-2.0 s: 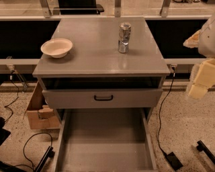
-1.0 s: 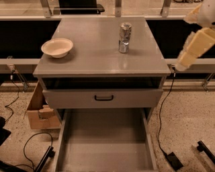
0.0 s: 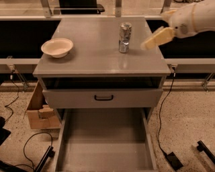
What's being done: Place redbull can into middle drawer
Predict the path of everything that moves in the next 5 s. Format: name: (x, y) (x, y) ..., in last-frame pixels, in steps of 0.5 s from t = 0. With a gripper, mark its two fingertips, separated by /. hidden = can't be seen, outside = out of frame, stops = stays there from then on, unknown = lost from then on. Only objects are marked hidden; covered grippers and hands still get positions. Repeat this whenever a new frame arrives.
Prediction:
silver Red Bull can: (124, 38) (124, 38) (124, 38) (124, 38) (124, 38) (124, 38) (124, 38) (123, 37) (122, 37) (121, 29) (118, 25)
robot gripper: (142, 47)/(162, 15) (133, 46)/(153, 16) (124, 45)/(144, 17) (122, 42)/(142, 18) (119, 40)/(139, 18) (116, 37)/(134, 20) (116, 34)/(126, 25) (116, 33)/(124, 26) (116, 32)/(123, 25) (114, 24)/(122, 16) (110, 20)/(119, 9)

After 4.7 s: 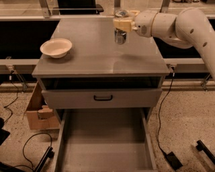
silver Red Bull can: (121, 27) (116, 24) (105, 35) (96, 73) (101, 96) (112, 112) (111, 119) (101, 124) (87, 132) (78, 139) (75, 141)
robot gripper: (114, 22)/(122, 13) (107, 19)/(118, 7) (96, 31)/(108, 16) (85, 68)/(100, 55) (89, 92)/(105, 79) (102, 108)/(116, 97) (102, 116)/(115, 105) (93, 122)/(103, 111) (79, 132)/(87, 119) (71, 140)/(78, 127) (68, 142)/(74, 130)

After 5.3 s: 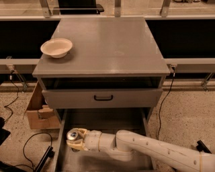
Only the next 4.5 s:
robot gripper: (67, 142)/(73, 130) (70, 141)/(76, 131) (71, 141)/(76, 131) (71, 143)/(77, 131) (70, 150)/(79, 128) (70, 156)/(82, 125) (73, 158)/(87, 124) (76, 170)/(90, 138) (77, 171)/(92, 151) (84, 171)/(96, 145)

